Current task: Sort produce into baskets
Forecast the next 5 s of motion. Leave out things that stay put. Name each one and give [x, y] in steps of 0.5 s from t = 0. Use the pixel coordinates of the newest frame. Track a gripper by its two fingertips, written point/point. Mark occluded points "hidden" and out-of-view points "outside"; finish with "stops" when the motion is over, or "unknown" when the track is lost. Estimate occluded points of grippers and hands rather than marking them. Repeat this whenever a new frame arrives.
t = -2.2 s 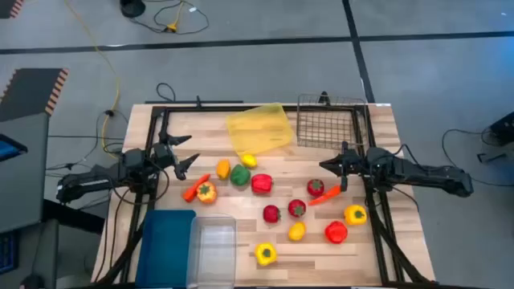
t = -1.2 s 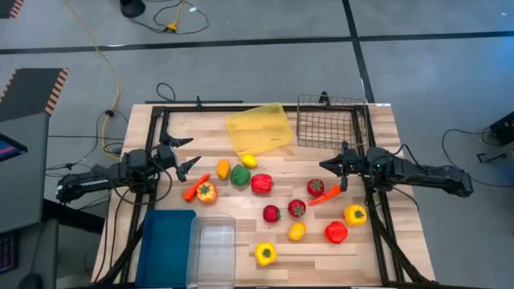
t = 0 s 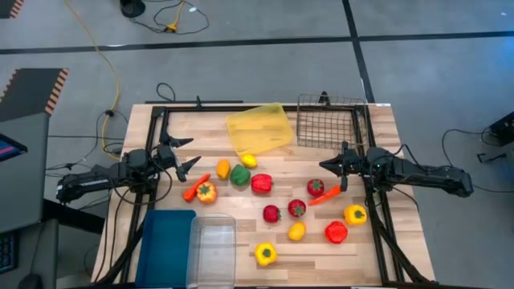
orange-yellow mango: [223, 169] [223, 169] [223, 169] [223, 169] [223, 169] [223, 169] [224, 168] [226, 168] [229, 153] [240, 133] [245, 131]
robot's left gripper: [194, 141]/[201, 157] [194, 140]/[200, 155] [201, 138]/[208, 151] [210, 141]/[221, 152] [216, 158]/[227, 168] [215, 162]/[225, 173] [218, 165]/[226, 173] [218, 166]/[224, 172] [222, 148]/[227, 157] [234, 135]/[239, 143] [240, 132]/[244, 140]

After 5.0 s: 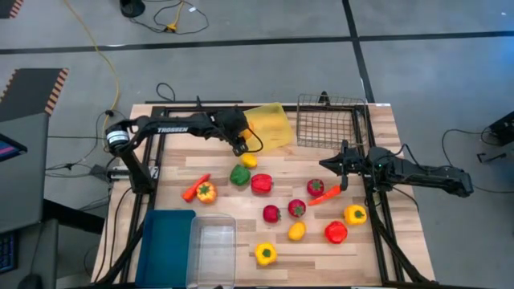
orange-yellow mango: [245, 131] [244, 130] [253, 138] [259, 139] stops
robot's left gripper: [240, 132]/[244, 140] [238, 129]/[243, 138] [238, 128]/[244, 140] [237, 127]/[244, 140] [237, 127]/[244, 140] [236, 118]/[243, 132] [232, 115]/[240, 129] [219, 123]/[227, 137] [212, 129]/[220, 143] [214, 133]/[221, 146] [216, 135]/[222, 150]
robot's right gripper: [319, 163]/[319, 161] [319, 163]/[319, 161] [319, 163]/[319, 161] [318, 167]/[319, 157] [318, 168]/[319, 156] [326, 162]/[326, 148] [311, 165]/[310, 150] [283, 170]/[282, 155] [258, 173]/[259, 158] [253, 171]/[254, 157] [256, 176]/[257, 155]

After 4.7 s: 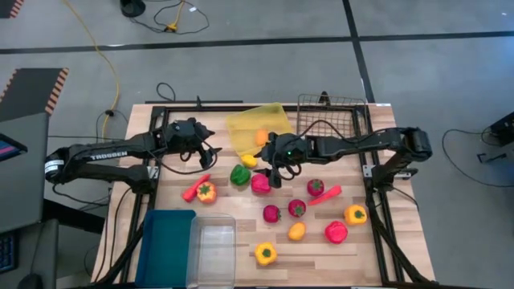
red bell pepper: [262, 184] [262, 184] [263, 183] [265, 181] [266, 180] [267, 180] [270, 171] [288, 138] [309, 117] [319, 116] [319, 121]
robot's right gripper: [254, 172]/[255, 157] [257, 176]/[258, 156] [259, 182]/[259, 161] [258, 187]/[260, 168] [263, 189]/[265, 172] [264, 188]/[266, 173] [264, 182]/[266, 167] [279, 141]/[285, 127] [307, 115]/[317, 105] [310, 118]/[321, 110] [310, 120]/[320, 112]

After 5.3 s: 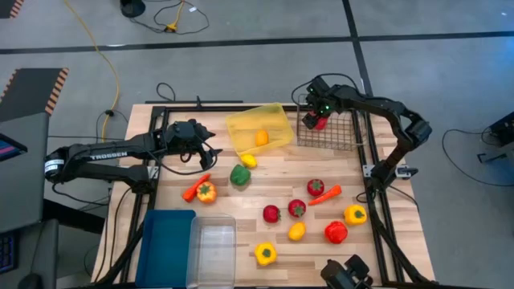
robot's left gripper: [216, 136]/[222, 150] [216, 136]/[222, 150] [216, 136]/[222, 150] [221, 151]/[224, 165] [221, 155]/[224, 169] [221, 156]/[223, 173] [219, 162]/[220, 180] [211, 168]/[215, 182] [205, 172]/[208, 189] [205, 176]/[206, 196] [206, 183]/[207, 203]
robot's right gripper: [309, 121]/[321, 111] [309, 122]/[323, 112] [307, 111]/[322, 99] [303, 118]/[315, 103] [296, 128]/[307, 111] [295, 129]/[306, 112] stops

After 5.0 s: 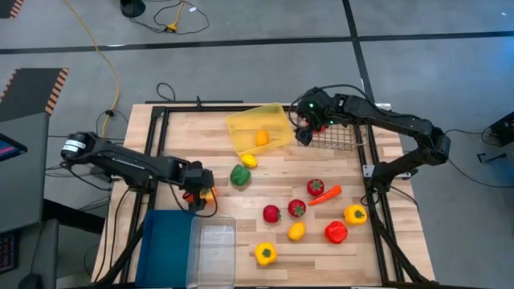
orange bell pepper: [206, 193] [209, 192] [212, 190] [208, 213] [206, 233] [208, 239] [210, 239] stops
robot's left gripper: [206, 183]/[207, 203] [207, 185]/[208, 202] [213, 182]/[214, 199] [216, 210]/[213, 229] [208, 225]/[206, 246] [211, 230]/[209, 251] [211, 229]/[210, 251] [210, 230]/[208, 253] [219, 217]/[215, 240] [224, 185]/[222, 209] [225, 169]/[226, 192]
robot's right gripper: [294, 131]/[304, 115] [293, 132]/[303, 115] [293, 132]/[303, 115] [293, 132]/[303, 115] [293, 132]/[303, 115] [293, 132]/[303, 115] [293, 132]/[303, 115] [293, 132]/[303, 115] [296, 136]/[305, 119] [293, 149]/[300, 130] [304, 169]/[313, 151]

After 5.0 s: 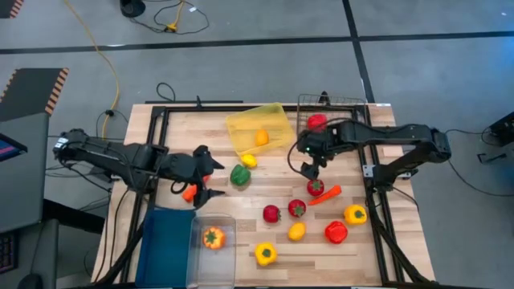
dark red tomato: [316, 187] [316, 187] [316, 187] [316, 187] [318, 187] [314, 186] [294, 183] [268, 184] [246, 199] [225, 221] [222, 226]
robot's left gripper: [225, 169]/[226, 192] [223, 165]/[225, 188] [223, 165]/[225, 188] [223, 165]/[225, 188] [223, 165]/[225, 187] [223, 165]/[225, 188] [224, 163]/[225, 187] [225, 147]/[227, 170] [225, 136]/[229, 158] stops
robot's right gripper: [304, 169]/[313, 151] [313, 180]/[322, 161] [313, 187]/[321, 169] [311, 190]/[319, 173] [314, 194]/[322, 177] [313, 193]/[320, 179] [292, 189]/[298, 175] [263, 192]/[264, 175] [247, 208]/[245, 188] [227, 232]/[222, 214] [224, 235]/[221, 221]

